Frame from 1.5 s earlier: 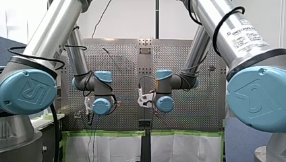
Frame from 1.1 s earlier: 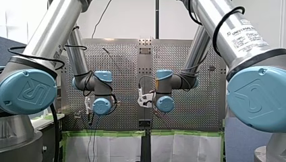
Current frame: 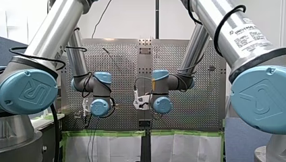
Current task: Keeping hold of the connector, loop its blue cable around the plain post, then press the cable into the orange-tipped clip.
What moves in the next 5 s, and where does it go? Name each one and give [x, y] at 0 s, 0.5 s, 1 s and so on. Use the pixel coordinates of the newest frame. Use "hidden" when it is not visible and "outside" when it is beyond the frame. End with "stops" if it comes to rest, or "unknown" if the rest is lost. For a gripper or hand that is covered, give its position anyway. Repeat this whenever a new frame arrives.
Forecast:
blue cable with connector: [104, 114] [104, 113] [105, 110] [102, 107] [100, 102] [97, 100] [95, 97] [92, 94] [89, 90] [88, 90] [89, 94]
robot's left gripper: [111, 103] [111, 103] [112, 96] [110, 88] [108, 71] [102, 57] [100, 49] [95, 41] [90, 38] [89, 38] [91, 49]
robot's right gripper: [149, 98] [149, 98] [147, 94] [146, 79] [148, 61] [147, 60] [145, 52] [145, 45] [145, 43] [146, 43] [147, 46]

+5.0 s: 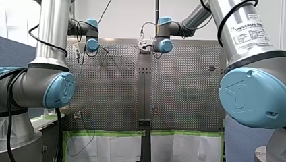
blue cable with connector: [89, 94] [91, 96] [92, 97] [94, 98] [95, 98] [96, 98] [97, 98] [98, 98] [100, 95] [102, 94] [104, 93]
robot's left gripper: [91, 49] [92, 54] [95, 59] [96, 61] [95, 62] [97, 66] stops
robot's right gripper: [147, 46] [147, 50] [145, 63] [145, 74] [146, 87] [146, 91] [146, 101] [147, 111] [153, 123] [162, 138] [169, 142]

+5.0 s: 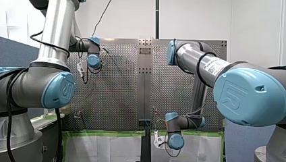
robot's left gripper: [97, 66] [96, 66] [95, 66] [95, 67] [94, 67] [96, 68] [91, 70] [89, 71] [90, 71] [88, 70] [90, 68]
robot's right gripper: [169, 142] [171, 132] [175, 123] [174, 123] [173, 122] stops

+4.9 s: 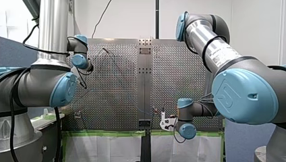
robot's left gripper: [90, 68] [91, 68] [90, 63] [86, 45] [91, 42] [101, 44] [101, 38] [103, 37] [103, 29] [104, 34] [104, 36]

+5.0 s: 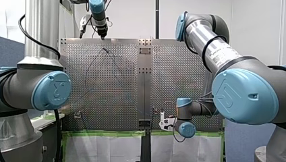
robot's left gripper: [104, 36] [101, 38] [100, 39] [101, 38] [108, 32] [110, 37] [108, 43] [111, 50] [114, 58] [116, 57] [116, 67]

